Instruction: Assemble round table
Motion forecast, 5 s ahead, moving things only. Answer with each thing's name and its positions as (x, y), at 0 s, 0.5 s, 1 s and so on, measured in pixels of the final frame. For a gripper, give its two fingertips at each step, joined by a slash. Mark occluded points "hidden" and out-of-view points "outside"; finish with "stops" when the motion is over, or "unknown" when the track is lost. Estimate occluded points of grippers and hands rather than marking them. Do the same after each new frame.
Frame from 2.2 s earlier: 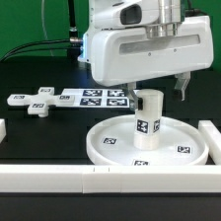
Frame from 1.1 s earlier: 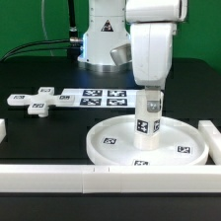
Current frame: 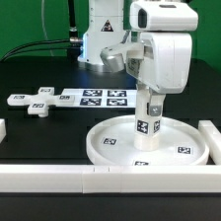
white round tabletop: (148, 145) (147, 145) (147, 144) (147, 143) (147, 142) (147, 141) (145, 141) (143, 142) stops
white cylindrical table leg: (148, 121) (148, 121) (148, 120) (148, 119) (148, 118) (147, 117) (146, 117) (144, 117) stops
gripper: (153, 114)/(144, 107) (150, 114)/(144, 107) (143, 114)/(153, 108) (140, 112)/(159, 108) (137, 112)/(162, 111) (131, 111)/(167, 111) (110, 89)/(149, 87) (107, 88)/(146, 86) (66, 89)/(103, 84) (51, 94)/(84, 87) (33, 95)/(63, 86)

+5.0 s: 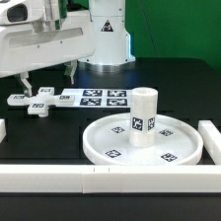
gripper: (33, 95)/(63, 86) (16, 92)/(46, 85) (16, 93)/(46, 86) (25, 95)/(53, 88) (29, 98)/(57, 90) (29, 99)/(57, 90) (36, 101)/(62, 92) (33, 100)/(60, 91) (30, 94)/(59, 87) (33, 96)/(60, 87) (32, 99)/(55, 88)

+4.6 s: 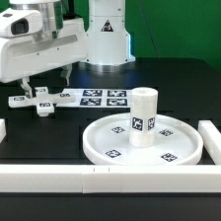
white cross-shaped table base: (42, 100) (42, 100) (42, 100) (42, 100) (43, 100) (44, 100) (72, 80) (99, 60) (124, 43) (137, 43) (146, 44)
gripper: (33, 96)/(60, 87) (32, 100)/(54, 89) (33, 101)/(54, 90) (34, 104)/(55, 92) (34, 105)/(55, 93) (35, 106)/(56, 95) (37, 104)/(51, 96) (61, 76)/(79, 70) (116, 47)/(137, 41) (118, 50)/(138, 44) (141, 46)/(159, 38)

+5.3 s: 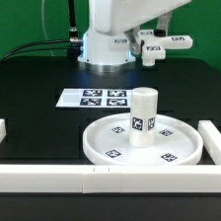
white cross-shaped table base: (150, 45) (155, 54) (148, 62) (144, 67) (141, 69) (141, 72) (141, 73) (142, 74) (142, 75) (143, 78) (145, 81)
gripper: (138, 54)/(155, 44) (147, 61)/(162, 51) (141, 71)/(152, 60) (141, 72)/(151, 62) (134, 76)/(141, 67) (137, 77)/(145, 69) (137, 77)/(145, 69) (138, 79)/(147, 70) (137, 80)/(147, 71) (137, 80)/(148, 71) (142, 83)/(158, 75)

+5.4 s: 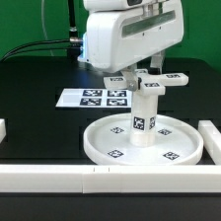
white round tabletop: (143, 141) (143, 141) (142, 141) (142, 141) (144, 142) (147, 142) (148, 143) stops
white cylindrical table leg: (144, 117) (143, 117) (142, 117) (142, 117) (145, 117) (147, 118) (148, 119) stops
gripper: (138, 88)/(153, 79) (136, 88)/(152, 80) (136, 88)/(152, 80) (131, 87)/(157, 81) (133, 86)/(161, 84) (136, 85)/(162, 85) (141, 85)/(155, 87) (148, 84)/(149, 88) (153, 76)/(150, 82) (152, 59)/(153, 62) (165, 56)/(194, 56)

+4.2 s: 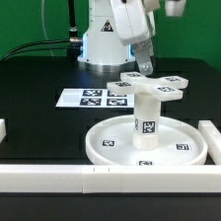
gripper: (151, 66)/(149, 70) (154, 61)/(165, 63) (166, 57)/(202, 54) (159, 60)/(203, 54) (156, 64)/(198, 56) (159, 68)/(189, 60) (168, 73)/(182, 63) (160, 83)/(162, 71) (149, 89)/(154, 76) (148, 92)/(153, 79) (147, 97)/(153, 83)

